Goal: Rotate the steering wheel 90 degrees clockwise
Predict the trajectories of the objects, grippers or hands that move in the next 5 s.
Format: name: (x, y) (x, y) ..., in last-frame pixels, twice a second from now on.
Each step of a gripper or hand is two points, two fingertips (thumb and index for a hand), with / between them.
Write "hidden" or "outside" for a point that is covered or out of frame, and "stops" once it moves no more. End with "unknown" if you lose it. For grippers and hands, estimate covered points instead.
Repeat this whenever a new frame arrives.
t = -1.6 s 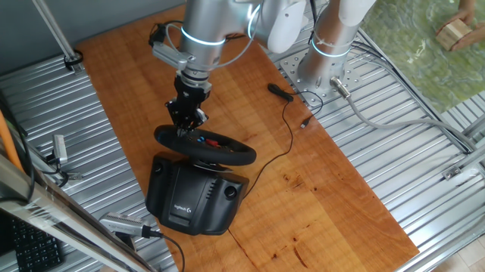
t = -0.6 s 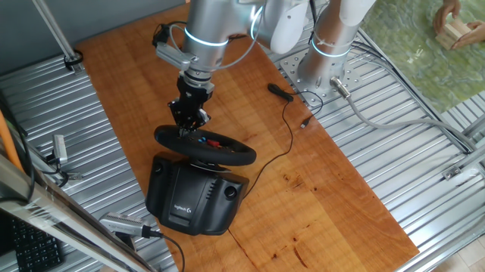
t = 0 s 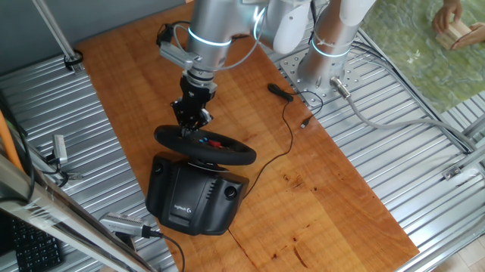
human hand on the left: (456, 20)/(445, 32) (456, 21)/(444, 35) (456, 22)/(443, 38) (456, 22)/(441, 40) (457, 21)/(435, 37) (460, 21)/(438, 29) (462, 21)/(440, 27) (461, 20)/(438, 30) (460, 19)/(437, 31) (453, 20)/(434, 28) (447, 22)/(430, 27)
gripper: (185, 135)/(185, 135) (187, 135)/(187, 135) (190, 135)/(190, 135) (192, 135)/(192, 135) (193, 137)/(193, 137) stops

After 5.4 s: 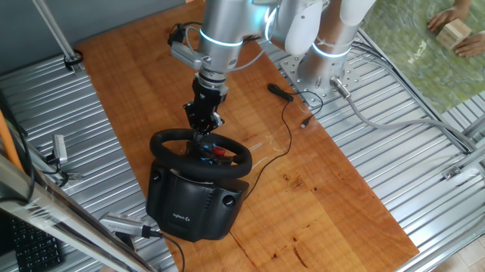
human hand on the left: (446, 23)/(429, 28) (446, 23)/(429, 28) (447, 21)/(432, 29) (454, 18)/(436, 31) (456, 18)/(439, 32) (455, 19)/(439, 32) (455, 20)/(440, 32) (460, 19)/(443, 30) (460, 19)/(441, 31) (458, 18)/(438, 32) (455, 19)/(436, 34)
gripper: (197, 139)/(197, 139) (198, 139)/(198, 139) (198, 139)/(198, 139) (197, 139)/(197, 139) (196, 139)/(196, 139) (193, 137)/(193, 137) (193, 137)/(193, 137) (196, 140)/(196, 140) (205, 139)/(205, 139) (212, 138)/(212, 138) (202, 137)/(202, 137)

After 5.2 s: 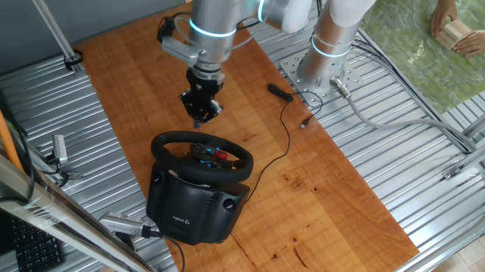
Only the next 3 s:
human hand on the left: (454, 19)/(436, 34) (456, 19)/(437, 31) (459, 18)/(439, 28) (461, 19)/(442, 25) (463, 21)/(448, 21) stops

